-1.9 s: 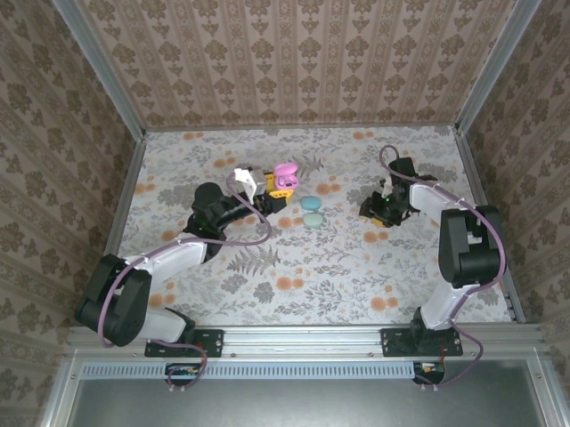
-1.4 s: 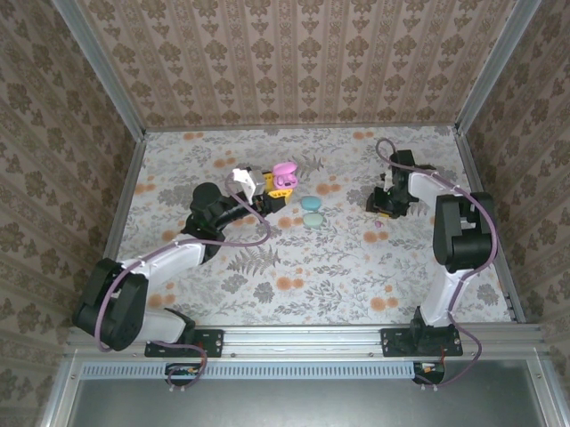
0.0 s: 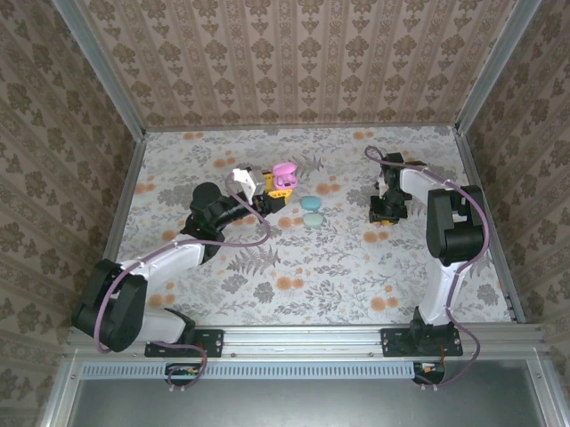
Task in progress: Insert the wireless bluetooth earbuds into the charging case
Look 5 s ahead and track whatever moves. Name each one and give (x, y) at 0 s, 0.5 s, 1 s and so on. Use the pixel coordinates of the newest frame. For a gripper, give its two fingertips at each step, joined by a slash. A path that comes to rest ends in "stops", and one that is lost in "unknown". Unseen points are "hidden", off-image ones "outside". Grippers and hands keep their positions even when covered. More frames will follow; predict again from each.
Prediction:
pink earbud: (378, 223) (378, 223) hidden (338, 188) (321, 186) (305, 184) (301, 184) stops
robot's right gripper: (374, 222)/(382, 223) (375, 222)/(381, 223) (363, 210)/(367, 211) (335, 183)/(337, 185) (317, 178)/(318, 181) (302, 177)/(304, 179) (298, 175)/(300, 177) (295, 175)/(297, 177) (296, 177)/(300, 178) (295, 176)/(302, 179) (308, 174)/(317, 176)

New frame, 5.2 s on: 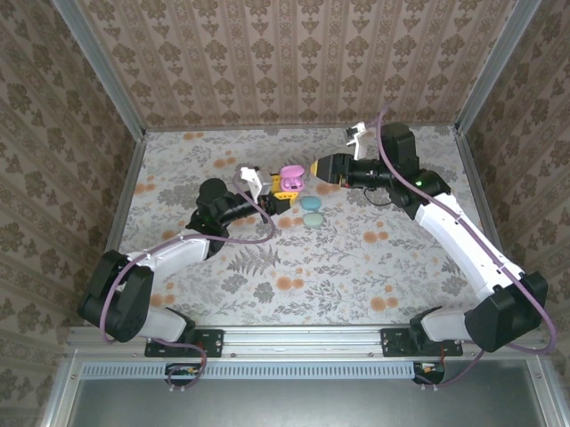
pink charging case: (292, 179) (297, 180) (297, 181) (297, 182) (298, 185) (312, 212) (314, 244) (315, 249) stops
robot's left gripper: (292, 183)/(297, 192) (297, 185)/(301, 195) (297, 182)/(301, 192) (298, 181)/(302, 190) (299, 181)/(302, 191) (290, 193)/(299, 212) (275, 194)/(287, 213) (267, 188)/(283, 207) (184, 182)/(217, 186) (170, 200)/(202, 201) (173, 203)/(204, 203)
robot's right gripper: (312, 168)/(321, 171) (302, 155)/(311, 161) (299, 175)/(308, 180) (295, 178)/(300, 186) (296, 179)/(297, 184) (313, 201)/(315, 205) (311, 243)/(316, 247) (319, 238)/(336, 244) (395, 195)/(428, 202) (383, 199)/(414, 200) (381, 197)/(411, 197)

